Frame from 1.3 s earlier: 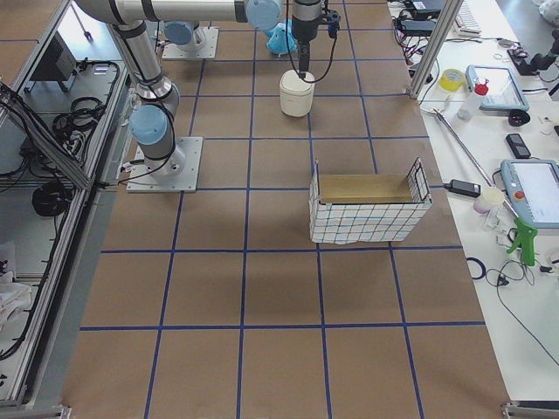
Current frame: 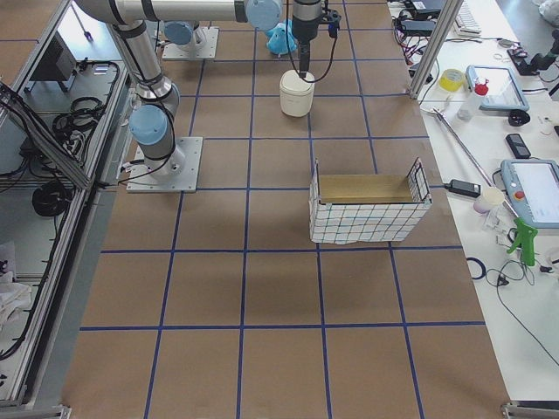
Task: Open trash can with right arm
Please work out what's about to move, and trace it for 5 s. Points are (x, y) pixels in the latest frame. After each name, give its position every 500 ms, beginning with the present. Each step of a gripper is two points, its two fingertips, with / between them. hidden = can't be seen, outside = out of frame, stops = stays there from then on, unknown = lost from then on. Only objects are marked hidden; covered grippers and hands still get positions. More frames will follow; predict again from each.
robot's right gripper: (301, 58)/(303, 77) (302, 58)/(303, 76) (300, 50)/(299, 66) (295, 57)/(295, 58) (305, 74)/(305, 74) (305, 85)/(305, 85) (301, 88)/(301, 88) (300, 78)/(300, 78) (299, 67)/(299, 67) (301, 61)/(301, 61) (301, 57)/(301, 58)

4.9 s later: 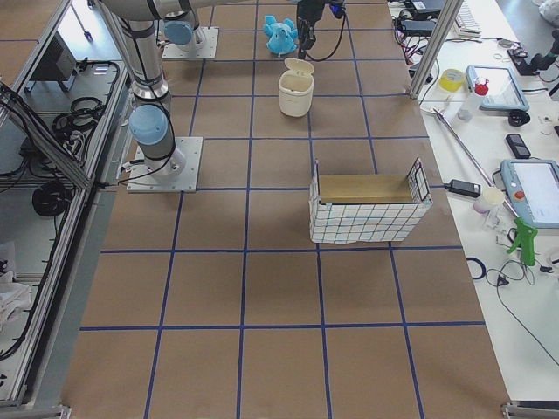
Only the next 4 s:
robot's right gripper: (301, 57)/(301, 58) (301, 51)/(306, 62) (303, 46)/(312, 62) (310, 47)/(315, 63) (310, 46)/(315, 64) (310, 49)/(315, 67) stops

